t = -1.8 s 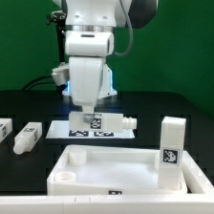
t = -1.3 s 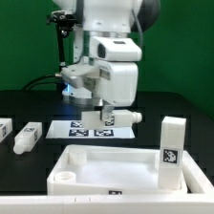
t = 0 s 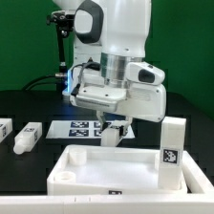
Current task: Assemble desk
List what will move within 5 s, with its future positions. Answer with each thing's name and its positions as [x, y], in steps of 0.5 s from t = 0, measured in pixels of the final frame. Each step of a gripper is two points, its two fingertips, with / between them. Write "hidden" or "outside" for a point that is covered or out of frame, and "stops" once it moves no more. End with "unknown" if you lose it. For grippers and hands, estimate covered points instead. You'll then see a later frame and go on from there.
white desk leg: [114, 134] [122, 135] stops
gripper: [121, 135]/[108, 132] [130, 138]/[117, 136] [139, 132]/[114, 124] [141, 132]/[125, 123] [130, 132]/[132, 124] [123, 131]/[141, 125] [115, 129]/[146, 127] [116, 128]/[148, 129] [109, 126]/[139, 127] [116, 126]/[146, 128] [113, 131]/[142, 133]

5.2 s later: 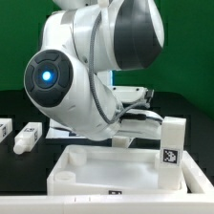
white desk leg: [124, 135] [124, 135] [127, 135] [119, 121] [111, 107] [109, 101] [93, 112] [79, 117] [75, 125] [68, 131] [64, 137]
gripper: [107, 132]/[137, 135] [114, 134]/[142, 139] [121, 135]/[133, 137] [118, 107]/[132, 107] [112, 110]/[127, 108] [97, 93]/[113, 90] [76, 89]/[94, 86] [67, 90]/[86, 89] [63, 102]/[83, 102] [59, 106]/[78, 106] [52, 114]/[71, 114]

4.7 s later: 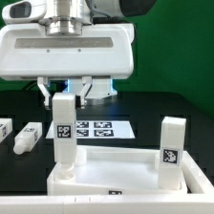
white desk leg: [65, 133] [63, 140] [61, 145] [63, 144] [63, 144] [69, 145] [76, 148] [78, 152] [79, 153] stops
white desk leg: [172, 154] [169, 154] [167, 153] [167, 153] [167, 153] [173, 150] [179, 146] stops
white desk top: [117, 172] [115, 172] [113, 171] [113, 171] [113, 171] [119, 170] [123, 170] [120, 171] stops
gripper: [55, 108]/[75, 107] [53, 118]/[72, 118] [51, 122]/[70, 123] [48, 122]/[87, 121] [39, 125]/[83, 121] [46, 125]/[74, 124] [67, 125]/[78, 128] [66, 128]/[75, 130] [58, 128]/[96, 128] [55, 134]/[101, 128] [65, 131]/[85, 131]

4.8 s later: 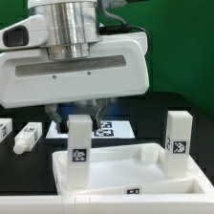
gripper: [64, 133]/[92, 130] [68, 130]/[83, 132] [71, 131]/[78, 135] [60, 132]/[97, 134] [53, 134]/[100, 130] [64, 133]/[84, 133] [64, 132]/[70, 137] [74, 130]/[67, 136] [81, 132]/[94, 142] [64, 134]/[99, 138] [64, 137]/[89, 138]

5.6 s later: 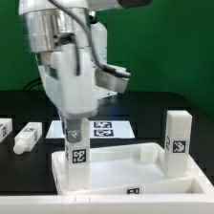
white desk leg: [178, 145] [181, 148] [185, 154] stops
white desk top: [120, 171] [123, 173] [127, 175] stops
gripper: [68, 135]/[72, 140] [72, 134]/[67, 140] [73, 134]/[65, 141] [100, 106]/[93, 119] [109, 106]/[103, 119] [117, 111]/[114, 124] [105, 130]/[100, 139] [115, 146]/[110, 156] [122, 147]/[123, 165] [123, 156]/[123, 172] [124, 159]/[124, 170]

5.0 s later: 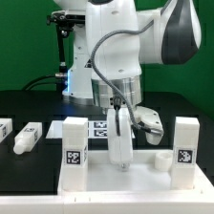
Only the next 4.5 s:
white desk leg: [75, 155] [75, 155] [84, 154] [111, 152] [147, 142] [174, 134] [163, 128] [155, 123] [153, 125] [162, 128]
white desk leg: [185, 154] [181, 151] [167, 135] [165, 130] hidden hidden hidden hidden [65, 122] [73, 125]
white desk top: [127, 176] [123, 174] [111, 166] [111, 163] [117, 161] [120, 159] [111, 157] [104, 156] [105, 161] [116, 165]
gripper: [124, 159]/[124, 170] [124, 162]/[124, 163] [94, 154]/[95, 155] [86, 154]/[88, 155] [80, 159]/[84, 159] [80, 165]/[83, 164] [80, 166]/[83, 164] [85, 172]/[87, 170] [104, 181]/[105, 179] [109, 184]/[109, 182]

